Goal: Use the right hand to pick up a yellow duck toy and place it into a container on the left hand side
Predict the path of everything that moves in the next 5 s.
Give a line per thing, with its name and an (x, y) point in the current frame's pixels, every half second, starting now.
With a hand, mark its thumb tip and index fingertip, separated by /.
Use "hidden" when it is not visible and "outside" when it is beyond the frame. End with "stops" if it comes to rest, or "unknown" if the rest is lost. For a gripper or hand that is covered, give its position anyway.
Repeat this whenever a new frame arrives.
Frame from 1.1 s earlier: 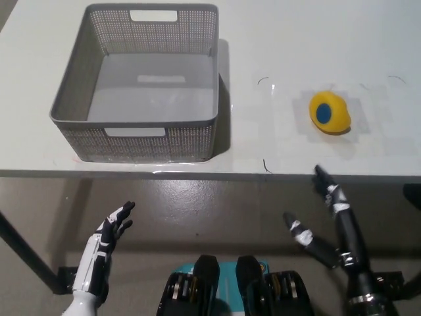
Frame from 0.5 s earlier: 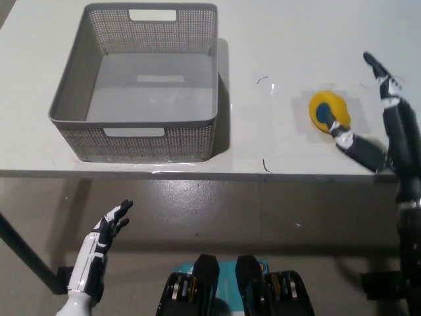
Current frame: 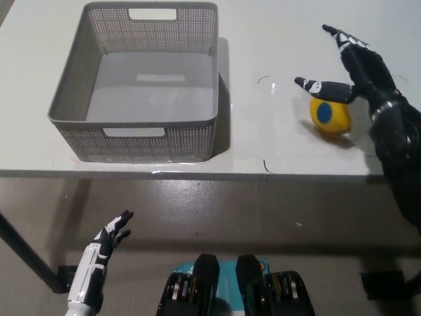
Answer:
yellow rubber duck: (330, 113) (332, 113) (332, 111) (328, 110) (327, 107) (336, 90) (330, 71) (297, 16) hidden (150, 29) (146, 118)
left hand: (126, 214)/(132, 213) (128, 218)/(134, 215) (128, 218)/(134, 215) (130, 220)/(137, 216) (126, 224)/(136, 216) (128, 223)/(137, 215) (124, 224)/(138, 214) (126, 226)/(142, 215) (131, 226)/(147, 215) (136, 223)/(151, 211) (143, 218)/(150, 207)
right hand: (295, 80)/(323, 26) (305, 97)/(329, 55) (307, 113)/(330, 79) (311, 128)/(334, 93) (314, 126)/(334, 91) (328, 112)/(340, 72) (317, 92)/(336, 51) (267, 30)/(295, 0) (189, 4)/(212, 0) (131, 22)/(156, 0) (145, 38)/(185, 0)

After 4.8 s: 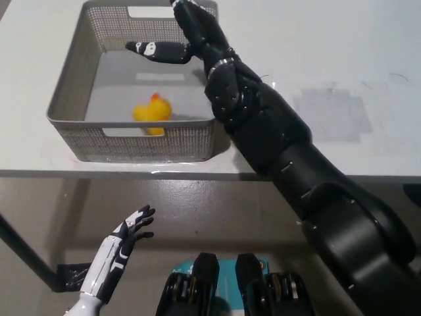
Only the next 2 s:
yellow rubber duck: (153, 114) (136, 124) (140, 125) stops
left hand: (141, 217)/(149, 206) (145, 220)/(152, 207) (144, 218)/(150, 207) (136, 212)/(144, 201) (126, 204)/(135, 192)
right hand: (126, 45)/(166, 0) (173, 26)/(214, 0) (263, 60)/(317, 0) (312, 147)/(366, 76) (305, 246)/(346, 191)

